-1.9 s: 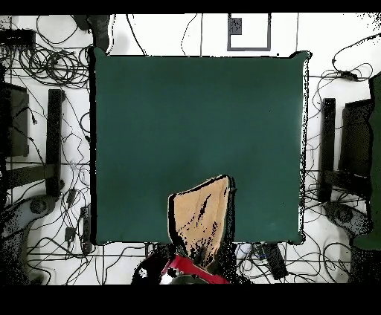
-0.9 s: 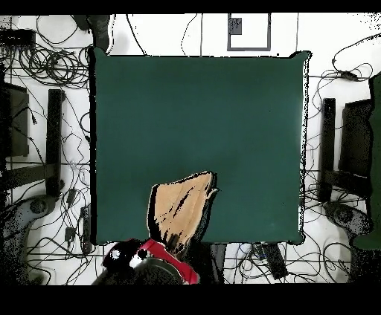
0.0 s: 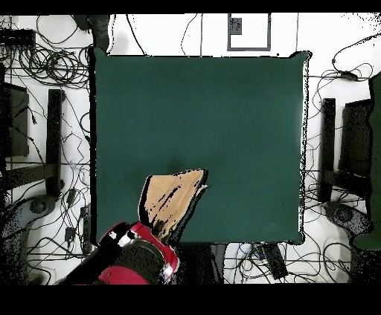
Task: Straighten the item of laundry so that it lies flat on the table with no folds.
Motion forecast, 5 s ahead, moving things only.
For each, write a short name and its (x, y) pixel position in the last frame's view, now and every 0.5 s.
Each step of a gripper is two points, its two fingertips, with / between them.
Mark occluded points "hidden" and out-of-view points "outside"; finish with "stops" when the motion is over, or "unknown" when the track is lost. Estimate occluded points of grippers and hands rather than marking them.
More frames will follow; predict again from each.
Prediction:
tan towel: (171, 201) (169, 193) (171, 184) (174, 181) (173, 180) (175, 180) (176, 181) (175, 183) stops
red and black robot gripper: (160, 222)/(164, 225) (155, 212)/(160, 215) (158, 200)/(163, 203) (165, 193)/(170, 196) (167, 189)/(171, 191) (172, 185)/(177, 187) (175, 182)/(180, 185) (173, 182)/(177, 185) stops

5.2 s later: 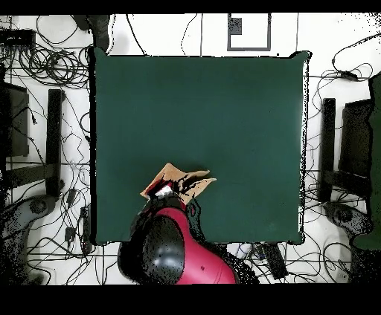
tan towel: (176, 185) (177, 185) (178, 186) (179, 188) (180, 189) (180, 189) (180, 189) (180, 189) (178, 190) (146, 221) (145, 225)
red and black robot gripper: (171, 182)/(176, 185) (174, 180)/(179, 183) (174, 181)/(179, 184) (181, 182)/(186, 184) (188, 182)/(193, 185) (190, 183)/(194, 185) (188, 184)/(192, 186) (185, 183)/(190, 186) (166, 197)/(171, 200) (128, 237)/(133, 239) (132, 229)/(136, 231)

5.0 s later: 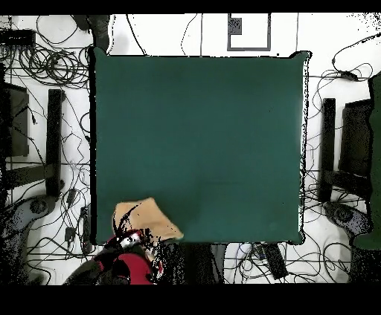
tan towel: (145, 225) (172, 198) (195, 196) (200, 193) (201, 192) (201, 192) (201, 192) (201, 192) (201, 192) (203, 192) (205, 185)
red and black robot gripper: (132, 229)/(136, 231) (164, 215)/(168, 217) (207, 196)/(211, 198) (217, 190)/(222, 191) (213, 187)/(218, 189) (208, 186)/(213, 188) (209, 185)/(214, 186) (209, 183)/(214, 185) (209, 183)/(214, 185) (206, 179)/(218, 185) (205, 179)/(217, 186)

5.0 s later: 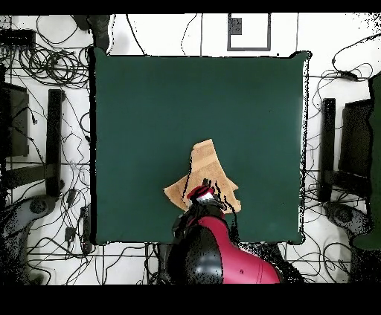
red and black robot gripper: (205, 179)/(217, 185) (205, 179)/(217, 186) (192, 190)/(203, 197) (173, 228)/(184, 234) (178, 229)/(190, 235) (221, 254)/(235, 256) outside (292, 260)/(308, 262) (283, 253)/(299, 254) (266, 233)/(281, 235) (251, 213)/(266, 215)

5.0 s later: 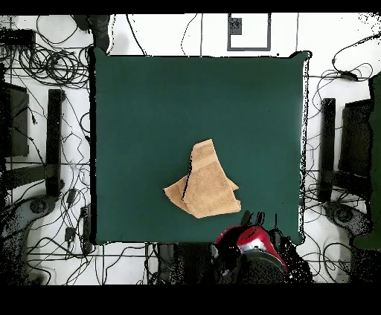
red and black robot gripper: (251, 213)/(266, 215) (236, 202)/(250, 206) (227, 200)/(240, 205) (220, 201)/(233, 205) (215, 200)/(227, 205) (212, 195)/(224, 200) (211, 190)/(222, 194) (196, 196)/(206, 199) (181, 203)/(190, 206) (173, 201)/(180, 205) (173, 194)/(180, 198)

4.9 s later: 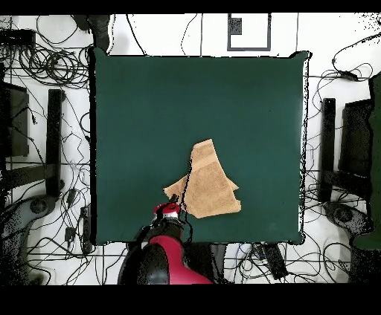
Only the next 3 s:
red and black robot gripper: (174, 194)/(182, 198) (168, 195)/(174, 198) (160, 197)/(166, 199) (153, 199)/(159, 201) (168, 197)/(174, 199) (178, 199)/(183, 201) (183, 182)/(188, 185)

